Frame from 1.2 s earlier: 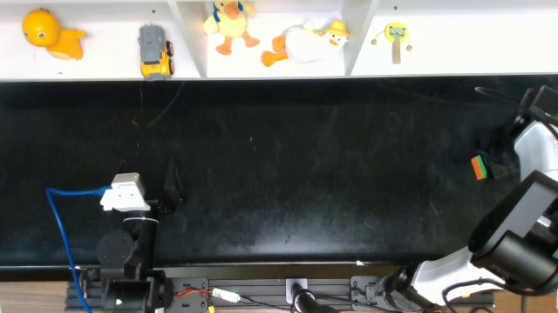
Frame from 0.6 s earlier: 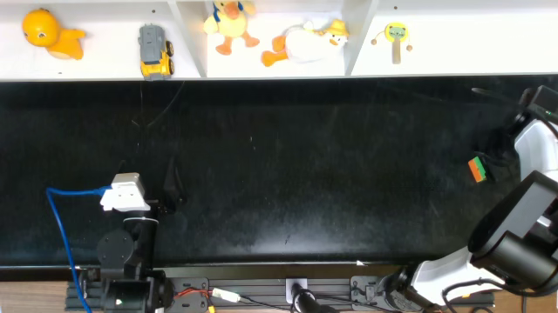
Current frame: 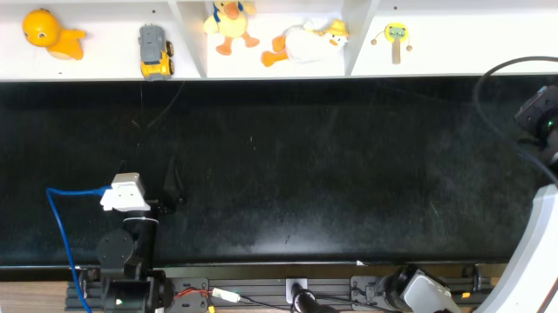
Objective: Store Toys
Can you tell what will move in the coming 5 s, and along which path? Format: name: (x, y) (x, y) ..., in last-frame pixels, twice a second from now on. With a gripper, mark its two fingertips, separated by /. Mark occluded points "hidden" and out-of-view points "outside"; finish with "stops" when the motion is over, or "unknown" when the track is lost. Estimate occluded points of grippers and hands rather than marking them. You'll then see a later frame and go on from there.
multicolored puzzle cube: hidden hidden (517, 64) (506, 55) (491, 50) (495, 40) (489, 34) (487, 38) stops
right gripper: outside (516, 84)/(544, 80) (505, 61)/(533, 59) (493, 52)/(522, 49) (478, 48)/(507, 44) (482, 37)/(511, 36) (476, 31)/(505, 30) (469, 30)/(517, 32) (463, 53)/(513, 47) (433, 60)/(486, 49) (354, 79)/(402, 55)

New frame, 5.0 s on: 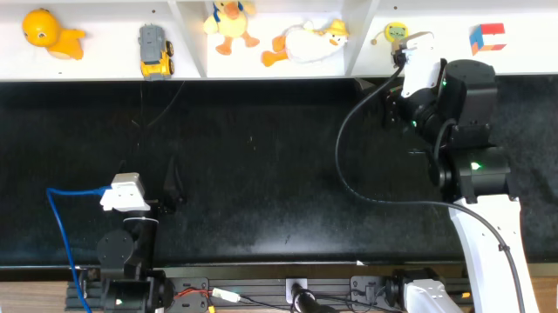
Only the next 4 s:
right gripper: (354, 79)/(402, 55) (355, 84)/(400, 59) (372, 118)/(431, 99) (374, 155)/(440, 135) (380, 156)/(436, 149) (377, 156)/(428, 153) stops

